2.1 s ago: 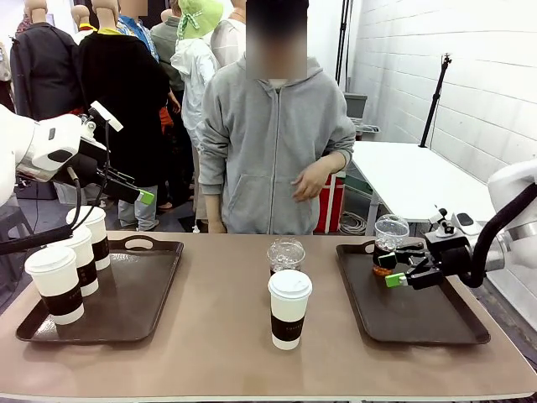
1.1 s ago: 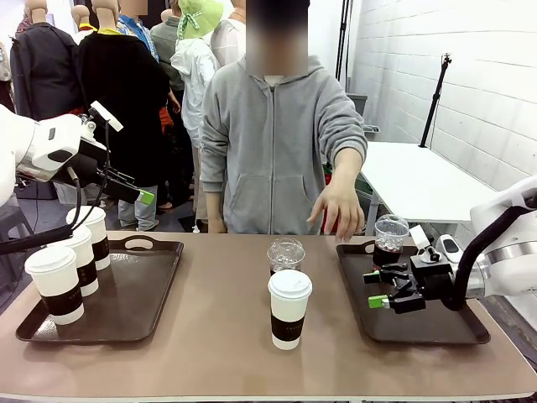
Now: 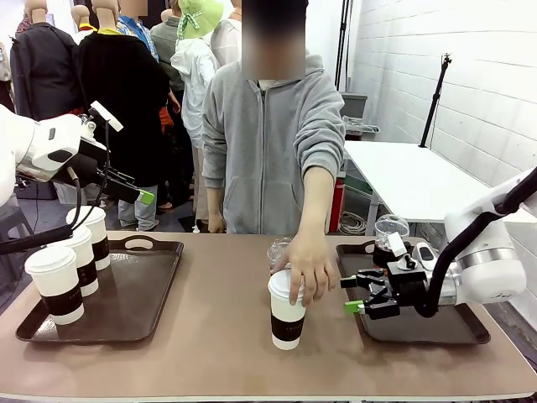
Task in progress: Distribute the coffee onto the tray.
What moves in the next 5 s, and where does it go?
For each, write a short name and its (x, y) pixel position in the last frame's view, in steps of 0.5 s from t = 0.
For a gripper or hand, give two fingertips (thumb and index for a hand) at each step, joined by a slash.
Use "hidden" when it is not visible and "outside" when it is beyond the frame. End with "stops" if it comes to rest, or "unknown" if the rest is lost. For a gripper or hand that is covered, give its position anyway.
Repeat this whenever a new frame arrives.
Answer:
white paper cup with black sleeve: (289, 308) (287, 293) (286, 278) (261, 220) (239, 189) (234, 196) (198, 203) (158, 219) (136, 239) (134, 248) (134, 249)
hand on the left: (223, 229)/(218, 236) (221, 228)/(215, 234) (219, 226)/(212, 232) (226, 189)/(221, 200) (226, 163)/(215, 179) (224, 173)/(227, 193) (197, 181)/(185, 203) (173, 204)/(143, 216) (155, 226)/(114, 217) (154, 236)/(111, 225) (203, 224)/(178, 222)
hand on the right: (273, 271)/(293, 303) (273, 252)/(289, 281) (274, 233)/(284, 259) (256, 179)/(253, 192) (233, 158)/(225, 166) (242, 165)/(234, 174) (266, 169)/(262, 181) (283, 188)/(281, 201) (291, 196)/(291, 210) (297, 200)/(298, 213) (314, 216)/(317, 227)
robot's right gripper: (341, 284)/(345, 306) (353, 284)/(356, 304) (364, 283)/(365, 302) (364, 283)/(365, 302) (364, 283)/(365, 302) (360, 282)/(361, 301) (340, 281)/(340, 299) (331, 284)/(331, 304) (331, 284)/(331, 304) (320, 278)/(319, 296) (306, 278)/(304, 296)

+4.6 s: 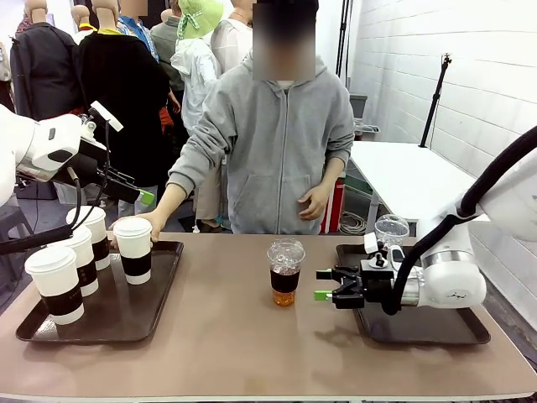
clear plastic iced coffee cup: (285, 271) (285, 271) (285, 271) (285, 271) (285, 271) (284, 271) (283, 270) (282, 270) (281, 269) (290, 255) (331, 239)
hand on the left: (155, 238)/(112, 228) (215, 220)/(194, 220) (263, 206)/(260, 213) (257, 207)/(252, 214) (230, 223)/(222, 230) outside outside outside outside outside outside
hand on the right: (299, 201)/(300, 214) (318, 219)/(321, 230) (332, 234)/(337, 243) (327, 234)/(331, 243) (326, 232)/(331, 239) outside outside outside outside outside outside
robot's right gripper: (316, 276)/(315, 295) (305, 278)/(303, 295) (304, 273)/(300, 290) (300, 269)/(296, 285) (296, 269)/(291, 286) (290, 269)/(285, 286) (285, 269)/(279, 286) (280, 271)/(274, 286) (278, 272)/(273, 283) (286, 258)/(282, 267) (321, 243)/(320, 252)

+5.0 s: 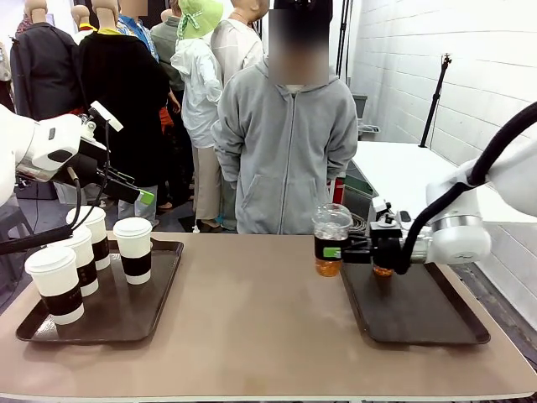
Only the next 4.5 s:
clear plastic iced coffee cup: (331, 239) (353, 252) (376, 265) (382, 274) (385, 281) stops
robot's right gripper: (321, 243)/(320, 252) (357, 252)/(359, 261) (370, 268)/(374, 279) (375, 279)/(379, 291) (376, 284)/(379, 296) (376, 284)/(380, 297) (382, 285)/(387, 301) (403, 284)/(408, 300) (413, 283)/(417, 299) (413, 283)/(418, 299)

